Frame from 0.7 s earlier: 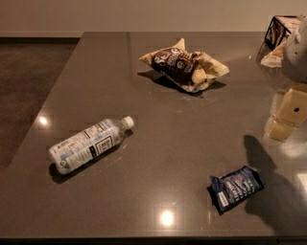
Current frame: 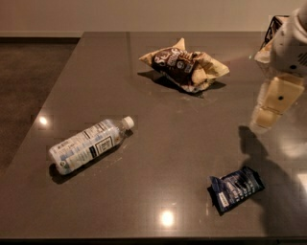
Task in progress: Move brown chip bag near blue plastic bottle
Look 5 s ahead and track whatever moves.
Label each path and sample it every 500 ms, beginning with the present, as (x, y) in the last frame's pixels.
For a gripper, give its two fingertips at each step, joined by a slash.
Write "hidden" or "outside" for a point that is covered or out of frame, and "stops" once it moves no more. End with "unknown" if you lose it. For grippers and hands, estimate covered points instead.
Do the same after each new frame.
brown chip bag: (184, 67) (184, 67) (184, 67) (184, 67) (184, 67) (184, 67) (180, 69) (174, 71) (164, 75) (153, 81) (146, 89)
robot gripper: (258, 131)/(256, 58) (237, 112)/(239, 58) (216, 93)/(223, 58) (199, 80)/(209, 59) (188, 78)/(200, 60) (179, 77)/(193, 62) (178, 76)/(188, 66) (176, 74)/(182, 68) (168, 75)/(174, 71) (160, 80)/(165, 75) (154, 89)/(160, 84)

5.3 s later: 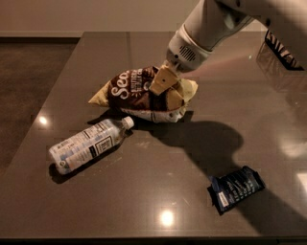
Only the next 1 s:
brown chip bag: (144, 94) (145, 99) (145, 101)
robot gripper: (153, 94)/(158, 89) (152, 100)/(160, 91) (146, 107)/(161, 87)

